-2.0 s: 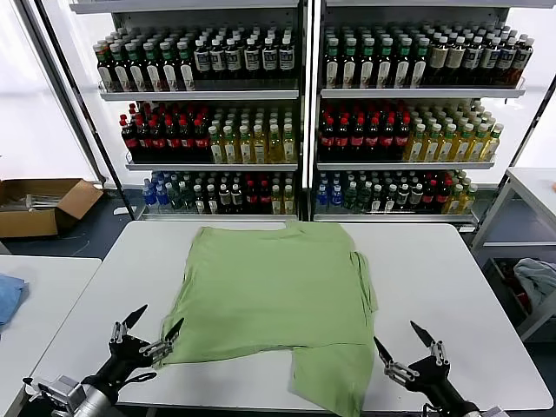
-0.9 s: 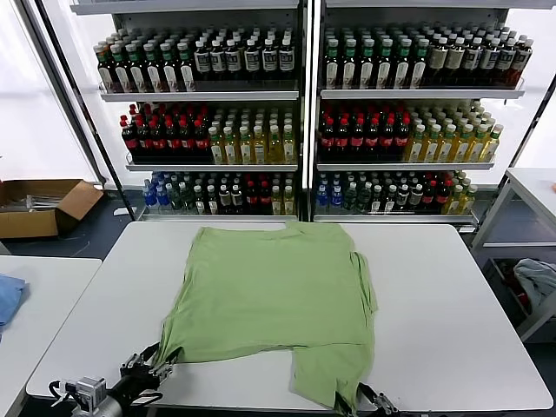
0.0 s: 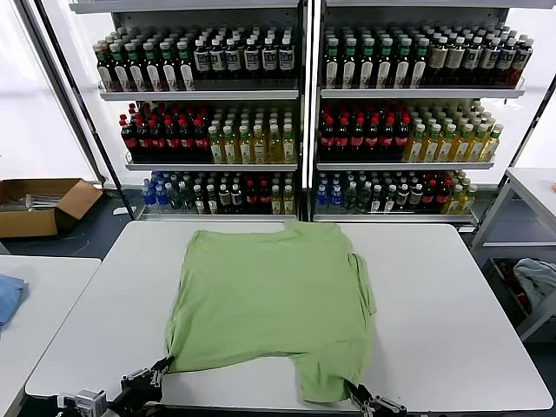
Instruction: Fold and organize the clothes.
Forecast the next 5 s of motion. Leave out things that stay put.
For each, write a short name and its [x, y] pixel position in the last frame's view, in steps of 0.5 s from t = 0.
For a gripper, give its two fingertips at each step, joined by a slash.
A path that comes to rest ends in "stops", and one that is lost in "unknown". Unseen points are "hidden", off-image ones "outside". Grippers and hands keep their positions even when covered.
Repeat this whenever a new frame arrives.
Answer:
green polo shirt: [276, 302] [276, 315] [278, 309] [278, 294] [277, 288] [276, 287] [276, 290] [275, 296] [273, 304] [267, 329] [265, 335]
robot's left gripper: [170, 359]/[172, 359] [166, 360]/[168, 360] [175, 330]/[177, 331] [180, 295]/[181, 295] [167, 293]/[177, 292] [152, 307]/[179, 303] [164, 316]/[187, 313] [175, 321]/[181, 321] [165, 342]/[166, 341] [143, 366]/[146, 366] [116, 337]/[141, 335]
robot's right gripper: [352, 384]/[350, 386] [358, 390]/[355, 392] [367, 329]/[365, 330] [358, 287]/[356, 288] [359, 291]/[345, 296] [377, 317]/[346, 329] [370, 330]/[353, 335] [365, 340]/[362, 340] [368, 364]/[365, 365] [377, 384]/[367, 388] [376, 313]/[348, 324]

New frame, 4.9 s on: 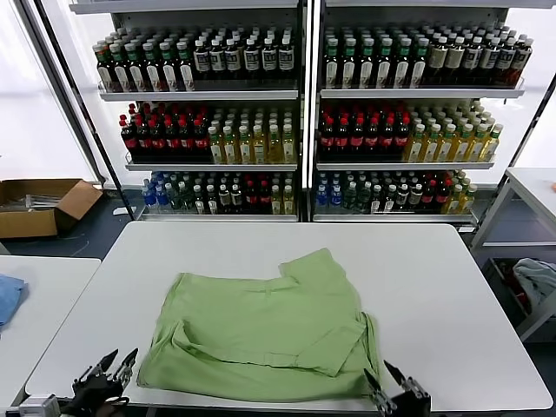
green polo shirt: [265, 335] [265, 335] [265, 335] [265, 335] [265, 335] [265, 336] [265, 338] [265, 341] [263, 353] [262, 359] [262, 359]
robot's left gripper: [117, 348]/[137, 347] [130, 308]/[163, 307] [152, 284]/[181, 284] [169, 277]/[196, 278] [184, 280]/[201, 281] [190, 283]/[193, 283] [181, 272]/[183, 272] [170, 279]/[172, 279] [166, 320]/[167, 320] [139, 320]/[156, 322] [135, 334]/[171, 335]
robot's right gripper: [381, 336]/[357, 345] [355, 266]/[327, 278] [341, 244]/[316, 254] [336, 250]/[314, 259] [328, 259]/[320, 262] [325, 253]/[324, 253] [331, 247]/[329, 247] [344, 275]/[342, 275] [359, 320]/[356, 321] [406, 300]/[383, 302] [449, 296]/[414, 297]

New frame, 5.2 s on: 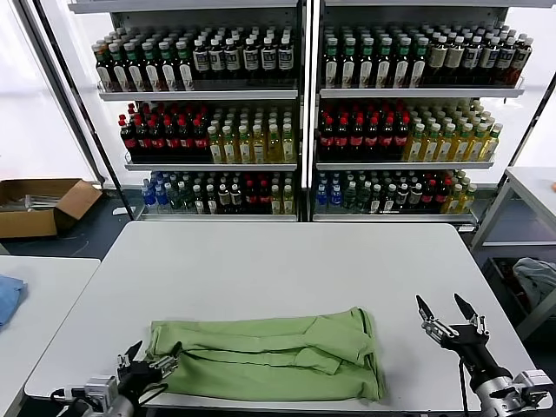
green polo shirt: [262, 359] [268, 359] [236, 354] [206, 348] [195, 344] [184, 340] [181, 339] [182, 340] [183, 340] [183, 340] [168, 337]
robot's left gripper: [143, 343]/[179, 344] [165, 356]/[183, 356] [161, 348]/[164, 348] [67, 306]/[69, 306] [76, 281]/[79, 282] [174, 307]/[177, 308] [214, 323]/[237, 327] [161, 302]/[197, 307] [123, 315]/[157, 315] [138, 327]/[160, 324] [139, 325]/[143, 324]
robot's right gripper: [456, 295]/[420, 295] [456, 292]/[420, 292] [453, 287]/[416, 288] [446, 284]/[410, 286] [439, 286]/[403, 288] [437, 289]/[400, 291] [434, 289]/[398, 290] [433, 293]/[396, 296] [431, 298]/[395, 300] stops

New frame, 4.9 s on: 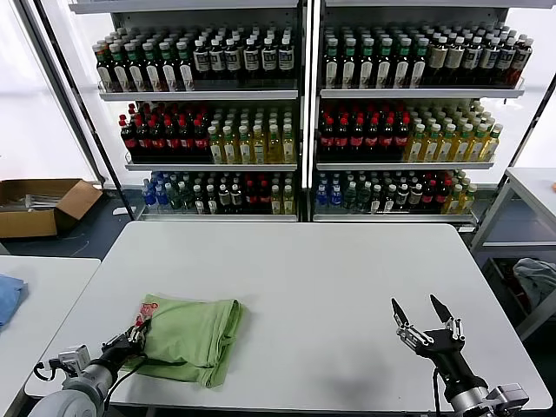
green polo shirt: [183, 341] [104, 323] [64, 307] [135, 308] [198, 319] [222, 322] [222, 322] [227, 323] [262, 324] [290, 324] [299, 324]
robot's left gripper: [142, 326]/[150, 325] [60, 303]/[63, 302] [31, 272]/[34, 271] [158, 282]/[161, 282] [249, 302]/[251, 301] [252, 300]/[270, 297] [191, 295]/[223, 292] [180, 298]/[213, 293] [175, 303]/[208, 296] [172, 304]/[204, 295] [171, 305]/[204, 296]
robot's right gripper: [429, 297]/[392, 300] [430, 296]/[393, 298] [427, 298]/[391, 300] [428, 297]/[391, 300] [414, 297]/[376, 301] [364, 308]/[332, 315] [293, 317]/[264, 326] [272, 320]/[259, 325] [299, 324]/[297, 325] [352, 315]/[346, 318] [349, 297]/[324, 307]

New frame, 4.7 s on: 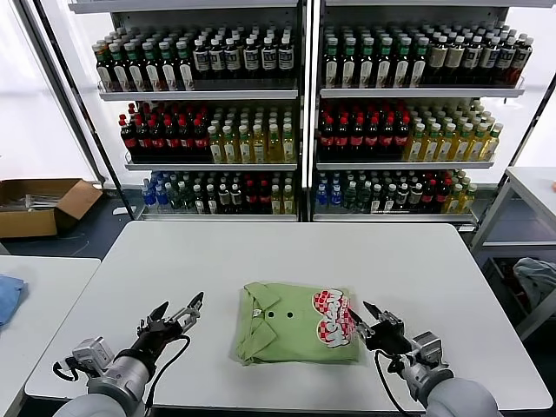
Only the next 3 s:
robot's left gripper: [170, 304]/[203, 295] [169, 306]/[202, 297] [170, 308]/[202, 298] [163, 295]/[196, 288] [144, 283]/[179, 279] [134, 280]/[172, 281] [126, 285]/[165, 289]
robot's right gripper: [363, 305]/[349, 311] [333, 296]/[302, 307] [320, 296]/[290, 307] [365, 272]/[332, 281] [434, 285]/[397, 289] [458, 310]/[418, 312] [462, 323]/[422, 324]

